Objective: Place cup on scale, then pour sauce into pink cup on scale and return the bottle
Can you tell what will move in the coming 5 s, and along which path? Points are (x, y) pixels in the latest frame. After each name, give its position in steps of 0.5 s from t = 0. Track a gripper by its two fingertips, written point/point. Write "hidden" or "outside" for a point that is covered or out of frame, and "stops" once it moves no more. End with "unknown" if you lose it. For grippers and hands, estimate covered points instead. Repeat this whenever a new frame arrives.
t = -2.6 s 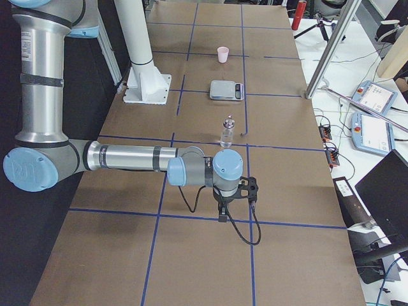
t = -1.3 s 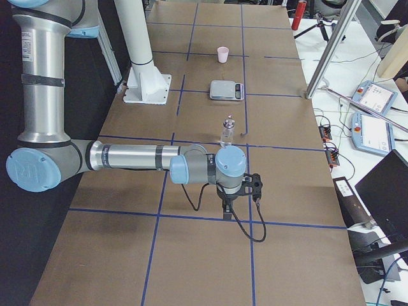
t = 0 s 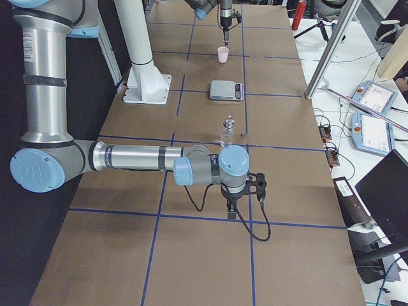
pink cup: (222, 55) (222, 55) (222, 53) (222, 52) (227, 55) (227, 63) (225, 72) (224, 80) stops
robot's left gripper: (225, 40)/(226, 45) (222, 44)/(222, 49) (221, 48)/(221, 52) (222, 48)/(222, 49) (226, 49)/(226, 49) (222, 66)/(222, 67) (222, 74)/(222, 74) (221, 76)/(222, 76) (222, 76)/(223, 79) (225, 60)/(228, 66) (236, 35)/(238, 40)
robot's right gripper: (232, 191)/(231, 214) (232, 191)/(232, 214) (233, 191)/(233, 213) (234, 188)/(234, 211) (234, 187)/(234, 209) (235, 186)/(235, 209) (236, 186)/(236, 208) (236, 184)/(237, 207) (237, 182)/(238, 205) (242, 166)/(243, 188) (225, 128)/(222, 148)

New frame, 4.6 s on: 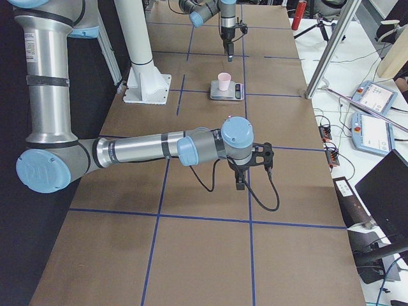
clear glass sauce bottle: (227, 133) (227, 133) (227, 133) (227, 133) (227, 133) (227, 133) (228, 131) (230, 128) (231, 123) (232, 111) (233, 98)
robot's left gripper: (226, 57)/(229, 63) (237, 32)/(240, 37) (245, 15)/(245, 21) (247, 2)/(244, 9) outside/(245, 4) outside/(245, 4) outside/(245, 4) outside/(245, 4) outside/(246, 5) outside/(245, 4) outside
robot's right gripper: (241, 163)/(241, 185) (222, 123)/(219, 142) (214, 105)/(209, 120) (215, 106)/(210, 120) (224, 118)/(221, 130) (227, 126)/(224, 138) (232, 127)/(229, 138) (234, 128)/(232, 138) (237, 121)/(236, 128) (237, 103)/(238, 110) (238, 92)/(241, 95)

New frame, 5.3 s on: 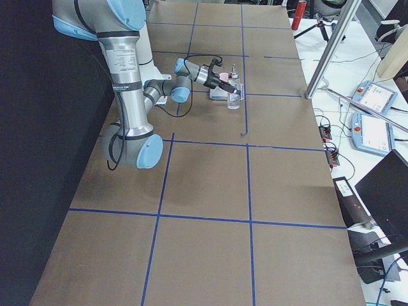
robot's right gripper: (235, 92)/(238, 93) (229, 94)/(232, 90) (229, 92)/(232, 85) (235, 90)/(238, 82) (237, 92)/(241, 83) (234, 92)/(237, 83) (235, 89)/(238, 79) (237, 88)/(240, 77) (237, 91)/(239, 81) stops

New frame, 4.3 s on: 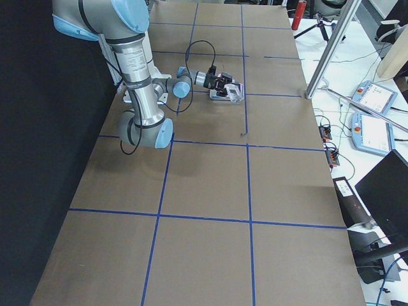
clear glass sauce bottle: (233, 92) (231, 87) (230, 83) (229, 98) (227, 113) (226, 123) (226, 127) (226, 129) (226, 130) (226, 132) (225, 134)
robot's right gripper: (236, 94)/(239, 85) (234, 91)/(238, 86) (233, 85)/(237, 84) (235, 100)/(237, 104) (232, 114)/(232, 121) (232, 122)/(230, 130) (232, 125)/(230, 133) (232, 128)/(230, 136) (232, 131)/(229, 140) (232, 133)/(229, 141) (231, 128)/(227, 140)

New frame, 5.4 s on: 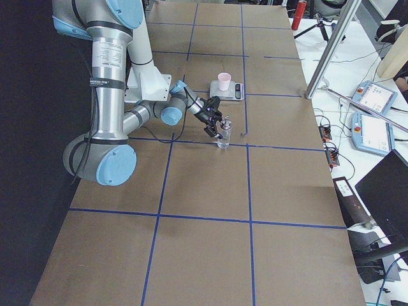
robot's right gripper: (226, 126)/(222, 138) (220, 125)/(217, 138) (215, 121)/(210, 134) (204, 102)/(199, 115) (204, 91)/(201, 105) (223, 117)/(227, 133) (233, 164)/(240, 186) (226, 195)/(230, 218) (222, 202)/(224, 226) (225, 200)/(226, 224) (227, 197)/(228, 220)

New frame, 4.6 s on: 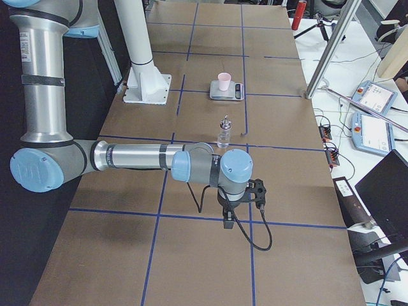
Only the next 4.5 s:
robot's right gripper: (225, 199)/(226, 223) (227, 196)/(228, 220) (229, 197)/(231, 221) (233, 200)/(234, 224) (234, 200)/(234, 223) (234, 200)/(234, 224) (234, 200)/(234, 224) (235, 200)/(235, 223) stops

